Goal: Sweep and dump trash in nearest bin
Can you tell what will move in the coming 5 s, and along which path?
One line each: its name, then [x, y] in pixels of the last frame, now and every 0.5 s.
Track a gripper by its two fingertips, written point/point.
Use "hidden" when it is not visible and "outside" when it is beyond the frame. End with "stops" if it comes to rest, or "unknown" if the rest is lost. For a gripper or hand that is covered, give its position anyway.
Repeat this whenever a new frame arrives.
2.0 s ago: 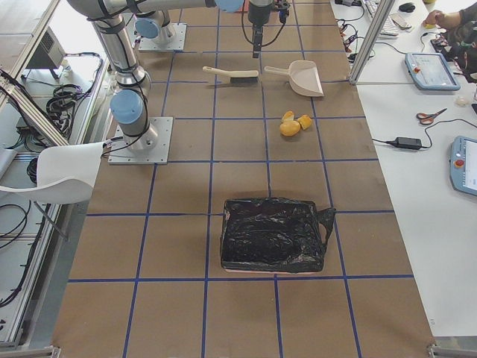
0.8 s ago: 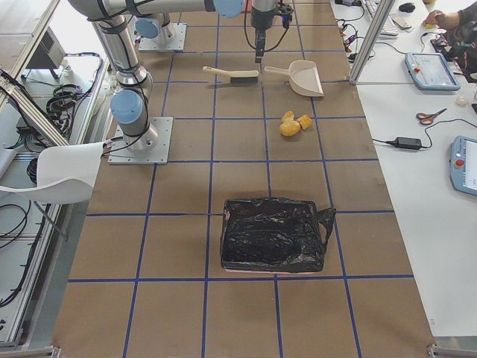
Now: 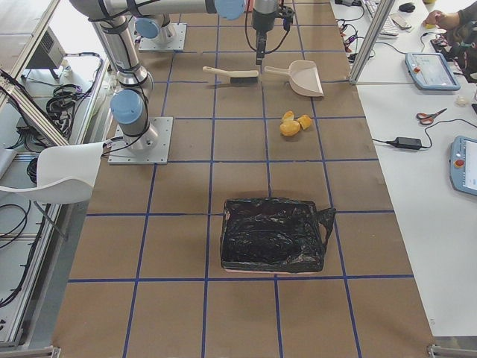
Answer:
cream hand brush with black bristles: [235, 75] [235, 75] [235, 75] [235, 75] [235, 75] [235, 75] [235, 76] [236, 78] [236, 77] [236, 63] [236, 51]
robot's left gripper: outside outside [223, 23]/[218, 34] [214, 56]/[210, 68] [211, 64]/[206, 76] [211, 67]/[207, 78] [211, 70]/[208, 77] [210, 72]/[209, 75] [211, 69]/[210, 72] [209, 56]/[208, 58] [216, 36]/[216, 38]
robot's right gripper: [259, 49]/[259, 65] [259, 50]/[259, 65] [260, 51]/[260, 66] [261, 54]/[261, 70] stops

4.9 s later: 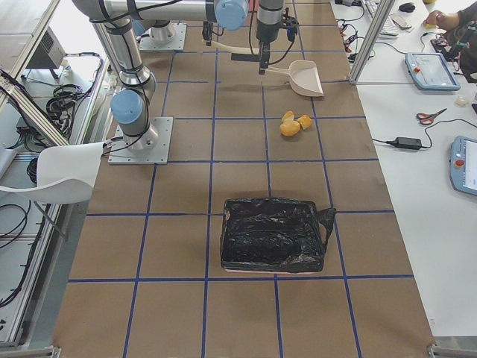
beige dustpan: [302, 78] [302, 78] [302, 78] [302, 78] [302, 78] [302, 78] [302, 78] [302, 78] [303, 79] [308, 79] [316, 80]
robot's left gripper: [211, 42]/[211, 45] [240, 2]/[240, 5] outside outside outside stops
robot's right gripper: [261, 58]/[261, 74] [261, 55]/[262, 71] [268, 55]/[271, 69] [275, 54]/[277, 67] [271, 62]/[274, 73] [270, 65]/[272, 76] [271, 65]/[272, 77] [271, 67]/[272, 77] [272, 72]/[272, 76] [277, 72]/[277, 76] [287, 73]/[289, 77]

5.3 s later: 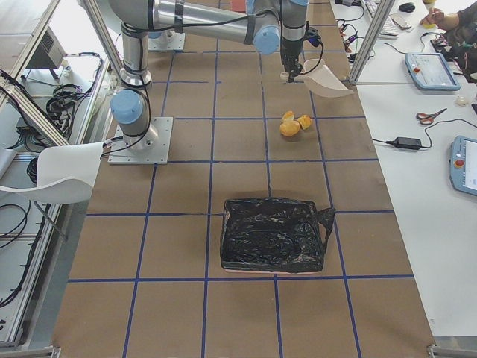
cream hand brush with black bristles: hidden hidden hidden [277, 58] [280, 72] [283, 85] [285, 96] [285, 100] [285, 104] stops
beige dustpan: [321, 80] [312, 101] [303, 122] [294, 142] [294, 145] stops
robot's left gripper: outside outside [250, 22]/[249, 24] [249, 46]/[248, 49] [258, 62]/[257, 66] [257, 85]/[256, 89] [258, 88]/[258, 92] [257, 96]/[257, 100] [257, 99]/[257, 103] stops
robot's right gripper: [288, 78]/[291, 83] [286, 103]/[292, 108] [284, 140]/[292, 144] [287, 166]/[295, 168] [290, 174]/[299, 174] [292, 175]/[300, 175] [294, 175]/[302, 175] stops

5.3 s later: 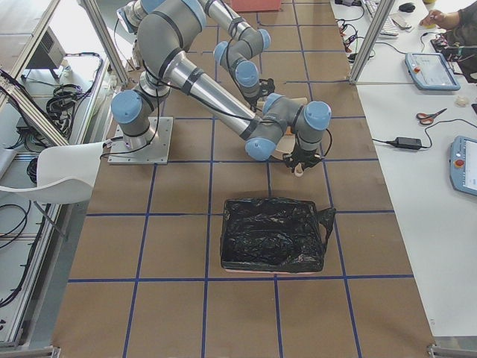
cream hand brush with black bristles: [283, 105] hidden hidden hidden [285, 131] [284, 130] [282, 127] [271, 108] [260, 90] [250, 76] [246, 74]
beige dustpan: [294, 147] [294, 147] [294, 147] [294, 147] [294, 147] [294, 147] [294, 147] [294, 147] [294, 147] [295, 150] [301, 159]
orange potato-shaped lump: [290, 128] [290, 129] [290, 130] [289, 137] [287, 144] [287, 147] [287, 147] [287, 147] [287, 147] [288, 149] [294, 158]
robot's left gripper: [255, 104]/[255, 108] [254, 110]/[254, 114] [254, 112]/[254, 116] [254, 115]/[253, 119] [257, 119]/[256, 123] [259, 117]/[256, 121] [258, 110]/[255, 114] [256, 106]/[254, 109] [238, 79]/[235, 82] [219, 58]/[217, 61] [210, 55]/[210, 58]

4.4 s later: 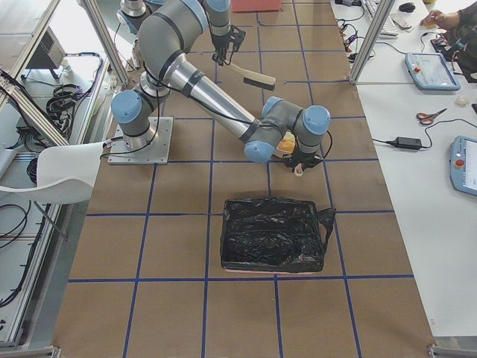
cream hand brush with black bristles: [252, 77] [247, 75] [242, 72] [238, 71] [237, 72] [236, 74] stops
beige dustpan: [294, 147] [300, 156] [306, 166] [305, 179] [287, 204] [269, 228] [258, 246] [262, 249] [267, 252] [270, 253] [271, 249]
orange potato-shaped lump: [287, 147] [292, 155] [297, 163] [295, 177] [275, 204] [255, 231] [241, 251] hidden hidden hidden hidden
small yellow scrap: [288, 137] hidden hidden hidden hidden hidden [250, 227] hidden hidden hidden hidden
yellow-orange bread chunk: hidden hidden hidden [325, 166] [303, 191] [281, 217] [266, 235] [269, 234] [272, 233] [274, 233] hidden
robot's left gripper: [224, 63]/[222, 66] [211, 55]/[210, 58] [211, 57]/[210, 60] [212, 63]/[212, 66] [212, 64]/[212, 67] [211, 68]/[211, 71] [211, 69]/[211, 72] [210, 70]/[210, 73] [211, 66]/[210, 75] [213, 64]/[212, 74] [227, 52]/[225, 62]
robot's right gripper: [293, 171]/[301, 171] [296, 172]/[304, 173] [296, 174]/[305, 176] [272, 209]/[282, 214] [227, 254]/[236, 262] [213, 272]/[222, 279] [212, 279]/[222, 287] [225, 276]/[235, 282] [237, 279]/[248, 284] [240, 274]/[252, 279] [249, 264]/[261, 269]

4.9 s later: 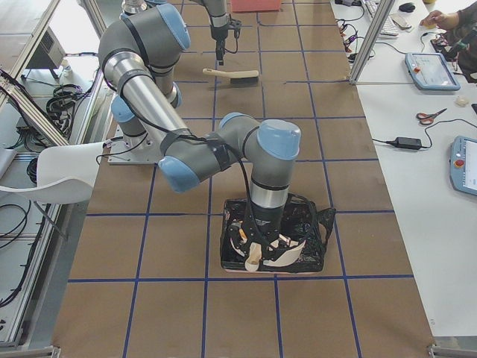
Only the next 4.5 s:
beige dustpan: [271, 250] [271, 246] [284, 224] [303, 191] [319, 160] [320, 137] [320, 113] [319, 91] [311, 81] [303, 73]
robot's left gripper: [223, 56]/[222, 66] [242, 30]/[240, 41] outside/[253, 6] outside outside stops
robot's right gripper: [247, 266]/[259, 271] [250, 263]/[263, 267] [251, 250]/[264, 255] [267, 205]/[279, 209] [284, 166]/[294, 170] [293, 133]/[300, 137] [291, 109]/[297, 113] [286, 88]/[290, 92] [279, 73]/[282, 77] [273, 66]/[275, 70]

